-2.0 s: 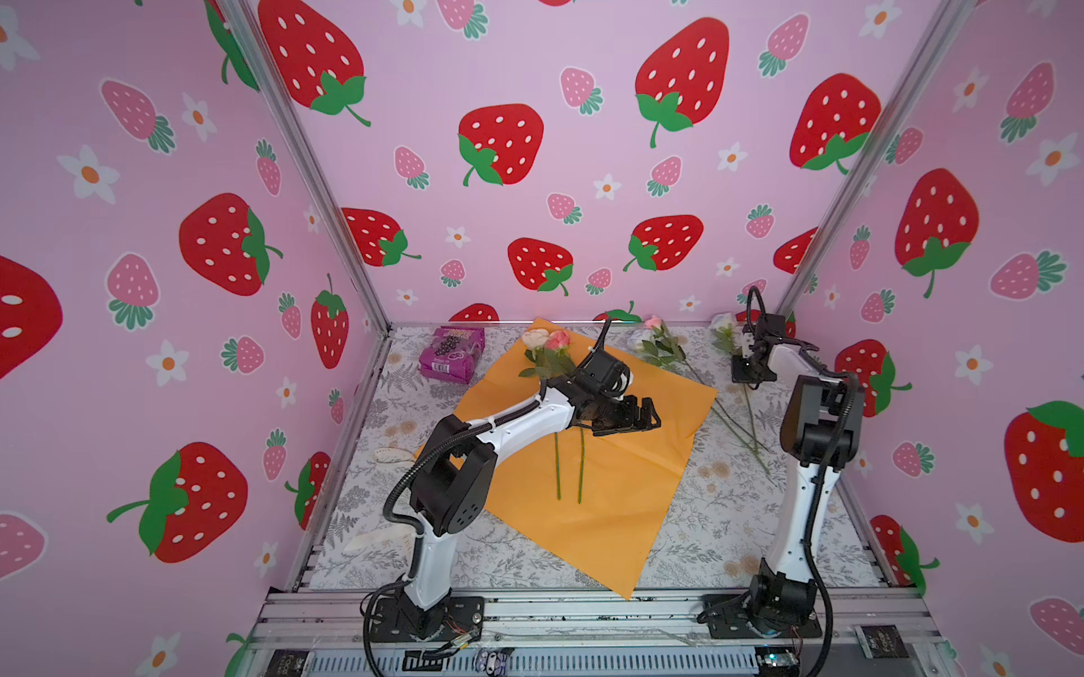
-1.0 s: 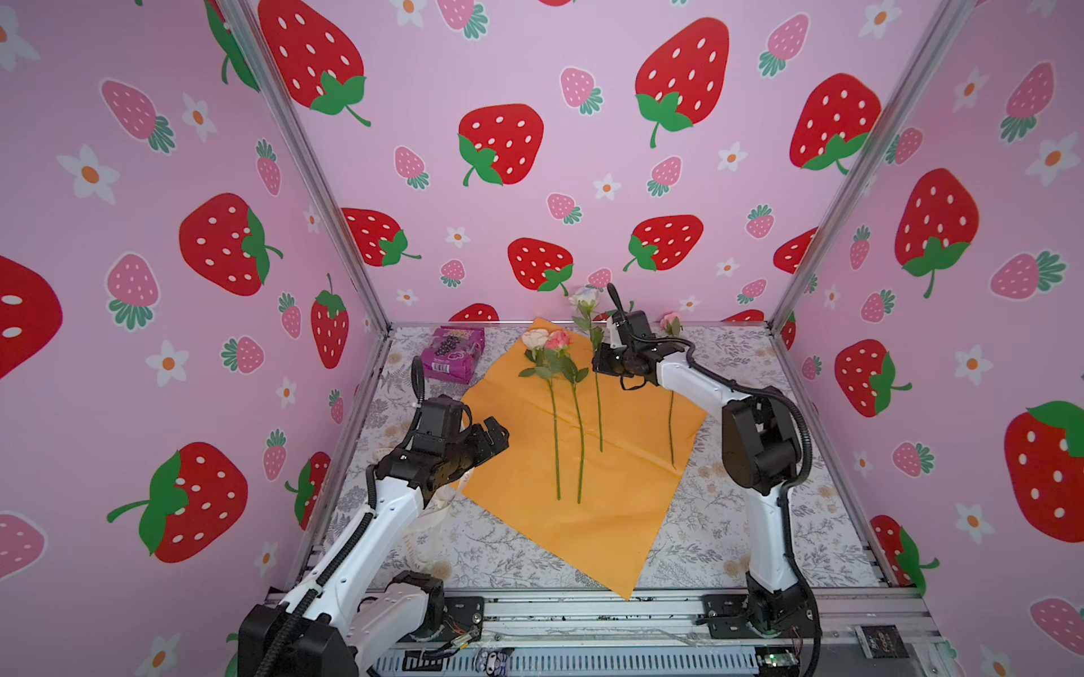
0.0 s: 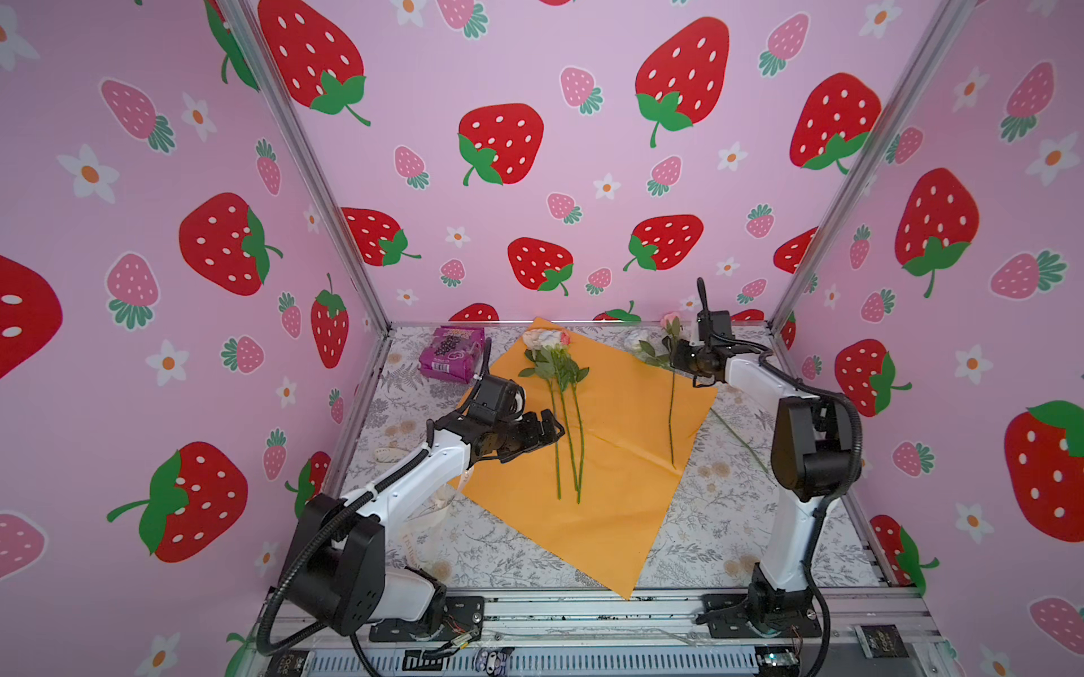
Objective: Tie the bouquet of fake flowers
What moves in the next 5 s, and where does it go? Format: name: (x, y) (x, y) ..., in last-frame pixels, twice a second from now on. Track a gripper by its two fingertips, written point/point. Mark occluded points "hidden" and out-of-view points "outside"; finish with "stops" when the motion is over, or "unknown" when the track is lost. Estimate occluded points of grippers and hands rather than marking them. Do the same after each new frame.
pink fake rose: (671, 386) (675, 385) (679, 383) (598, 393) (547, 410) (535, 421) stops
robot's left gripper: (530, 445)/(563, 431) (561, 440)/(594, 430) (560, 438)/(594, 428) (466, 446)/(498, 422) (463, 462)/(494, 436) (471, 462)/(501, 437) (501, 460)/(532, 439) (574, 443)/(608, 433) (584, 442)/(618, 432) stops
robot's right gripper: (668, 356)/(679, 360) (669, 362)/(677, 365) (679, 357)/(680, 358) (619, 346)/(620, 346) (529, 382)/(530, 382) (529, 396)/(534, 397) (568, 366)/(577, 368) (683, 371)/(695, 373) (662, 362)/(674, 362) (669, 363)/(680, 362) (715, 364)/(725, 365)

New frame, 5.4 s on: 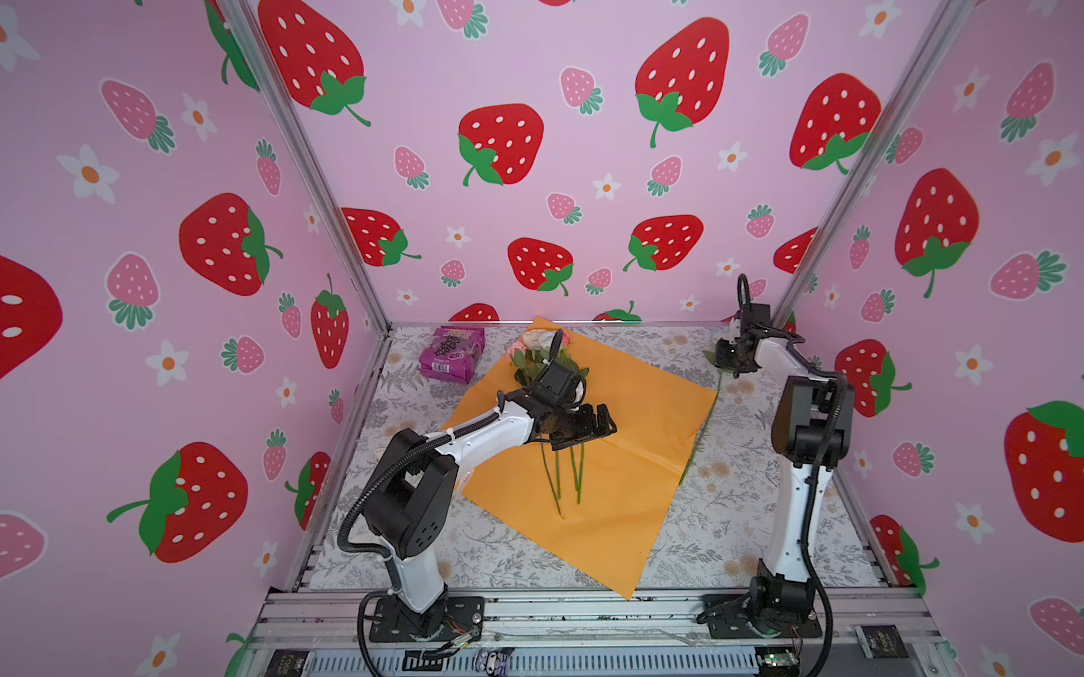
white fake rose: (710, 401) (717, 400) (715, 395) (598, 391) (569, 406) (545, 420) stops
robot's left gripper: (582, 439)/(616, 429) (580, 438)/(615, 428) (561, 429)/(597, 420) (468, 441)/(501, 418) (469, 458)/(501, 435) (471, 459)/(502, 436) (476, 461)/(507, 438) (501, 489)/(534, 471) (513, 519)/(548, 504) (509, 517)/(544, 502) (510, 508)/(547, 494)
robot's right gripper: (717, 359)/(731, 363) (718, 374)/(723, 375) (751, 342)/(752, 342) (596, 346)/(597, 346) (564, 361)/(565, 361) (537, 374)/(538, 374) (549, 378)/(561, 377) (617, 458)/(631, 461) (644, 535)/(659, 541) (626, 537)/(641, 545) (593, 491)/(606, 499)

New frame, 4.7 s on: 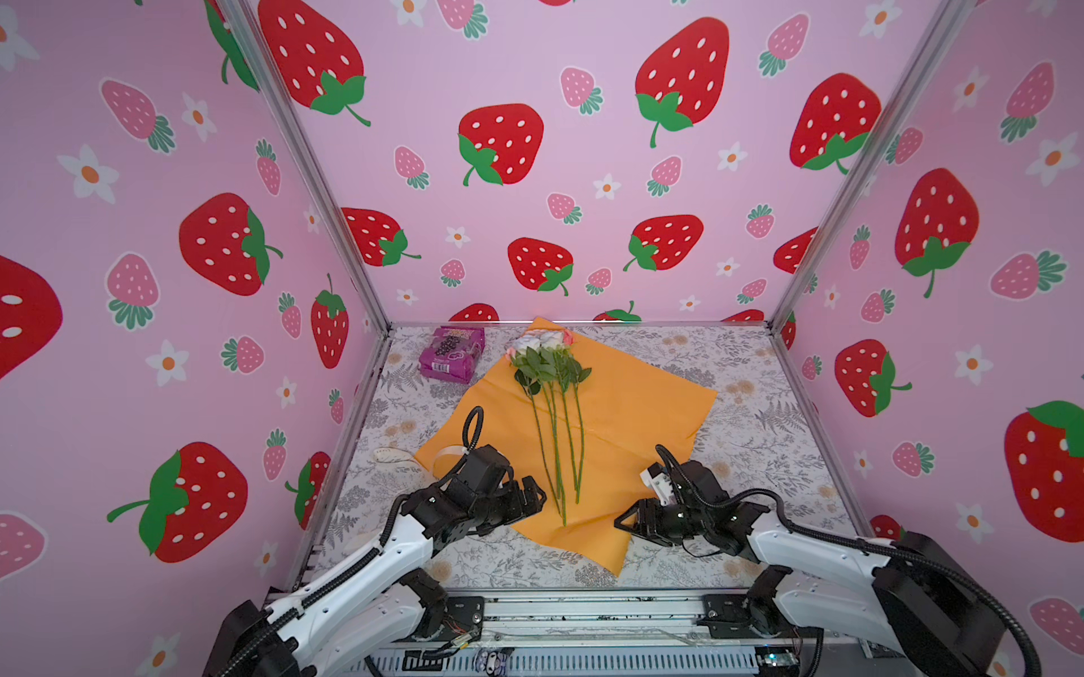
robot's left gripper: (509, 512)/(545, 496) (517, 508)/(553, 496) (535, 503)/(569, 498) (554, 503)/(558, 502) (550, 500)/(550, 500) (543, 504)/(562, 501) (538, 517)/(549, 516) (537, 519)/(540, 518) stops
robot's right gripper: (615, 523)/(628, 532) (586, 479)/(600, 487) (595, 467)/(608, 478) (598, 467)/(613, 475) (622, 475)/(632, 476) (628, 486)/(635, 485) (624, 489)/(635, 488) (618, 502)/(628, 501) (639, 494)/(648, 493) (602, 500)/(606, 499) (619, 505)/(623, 504)

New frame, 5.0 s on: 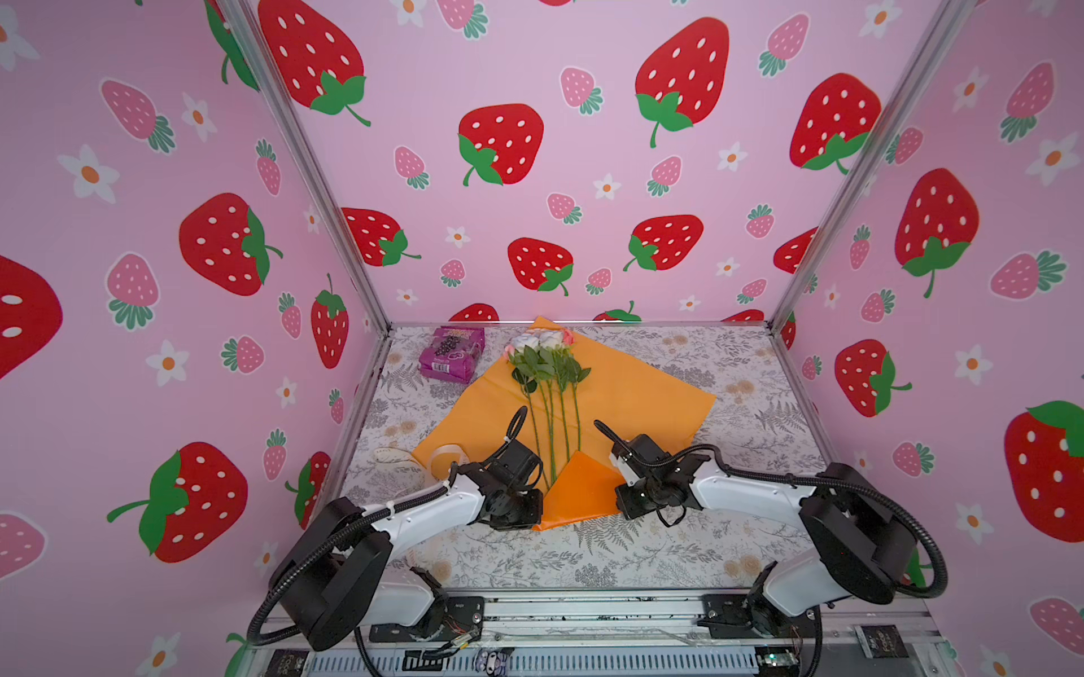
cream ribbon: (420, 489) (420, 489) (420, 489) (420, 489) (420, 489) (420, 489) (420, 489) (420, 489) (418, 496) (412, 504) (405, 506)
robot's left gripper: (536, 520)/(536, 520) (536, 520)/(536, 520) (536, 518)/(536, 518) (514, 515)/(527, 514) (554, 500)/(560, 499) (535, 527)/(540, 526) (534, 526)/(538, 525) (530, 523)/(535, 522) (499, 476)/(503, 473) (466, 467)/(470, 464) (422, 489)/(432, 475)
robot's right gripper: (619, 505)/(623, 504) (651, 502)/(657, 501) (600, 479)/(607, 478) (598, 500)/(603, 499) (597, 498)/(603, 497) (601, 496)/(607, 495) (561, 500)/(566, 499) (550, 512)/(554, 511) stops

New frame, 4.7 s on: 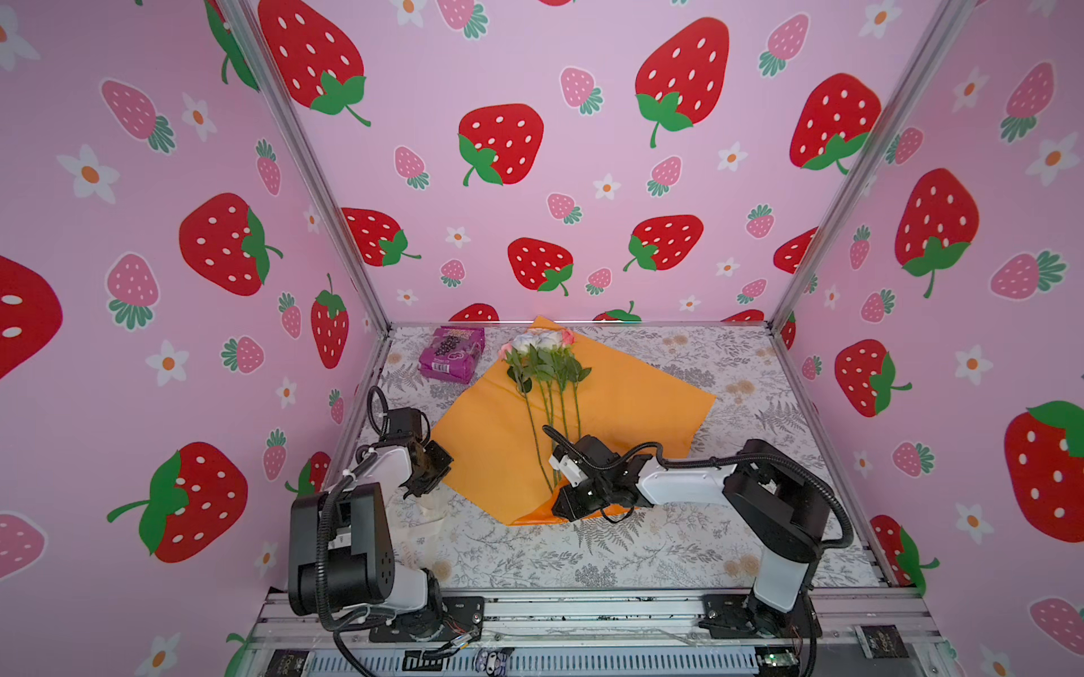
orange wrapping paper: (566, 425) (567, 424) (569, 422) (573, 421) (576, 420) (580, 419) (584, 417) (592, 415) (600, 413) stops
robot's left gripper: (439, 476)/(444, 470) (433, 483)/(445, 466) (460, 467)/(468, 449) (472, 458)/(479, 440) (488, 457)/(491, 452) (494, 452)/(494, 452) (496, 438)/(496, 438) (520, 419)/(520, 419) (544, 409)/(544, 409) (553, 399)/(553, 399) (562, 400)/(562, 400)
robot's right gripper: (554, 510)/(558, 509) (556, 507)/(560, 507) (556, 508)/(560, 507) (555, 507)/(560, 506) (558, 506)/(564, 505) (568, 499)/(572, 498) (569, 506)/(572, 505) (568, 506)/(571, 505) (566, 505)/(569, 505) (577, 499)/(582, 499) (594, 490)/(602, 491)

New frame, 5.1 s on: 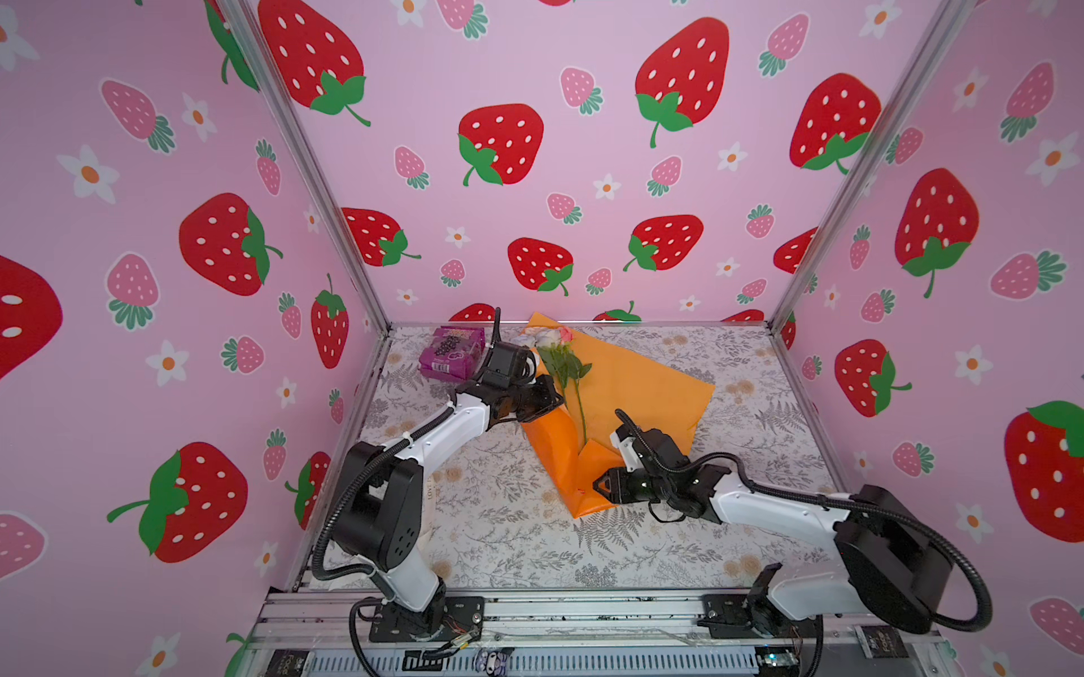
robot's left gripper: (564, 399)/(564, 399) (571, 398)/(571, 398) (574, 398)/(574, 398) (571, 401)/(586, 393) (557, 411)/(569, 405) (568, 437)/(576, 432) (576, 448)/(584, 444) (577, 449)/(585, 445) (576, 448)/(586, 444) (553, 419)/(560, 415) (542, 420)/(547, 416)
robot's right gripper: (593, 484)/(605, 485) (575, 472)/(590, 472) (579, 456)/(586, 457) (590, 465)/(590, 465) (597, 463)/(597, 463) (605, 472)/(607, 472) (603, 461)/(616, 464) (576, 480)/(580, 481) (582, 498)/(586, 498) stops

